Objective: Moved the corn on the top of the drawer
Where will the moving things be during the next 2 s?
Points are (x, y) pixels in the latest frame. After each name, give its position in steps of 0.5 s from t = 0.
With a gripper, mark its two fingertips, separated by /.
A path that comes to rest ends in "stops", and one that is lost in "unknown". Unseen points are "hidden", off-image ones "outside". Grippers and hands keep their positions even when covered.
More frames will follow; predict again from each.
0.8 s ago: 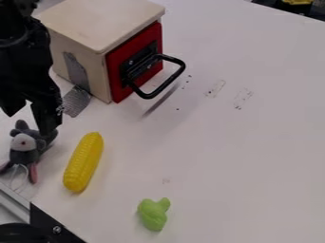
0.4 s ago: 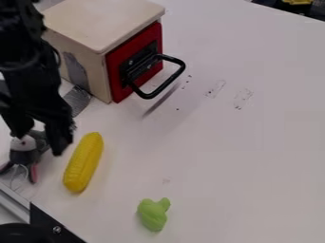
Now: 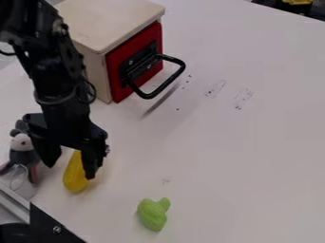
yellow toy corn: (83, 162) (85, 142) (82, 85) (80, 22) (83, 9)
black robot gripper: (50, 166)/(90, 178) (57, 155)/(90, 166) (55, 101)/(85, 113) (55, 35)/(82, 47) (60, 21)/(85, 32)

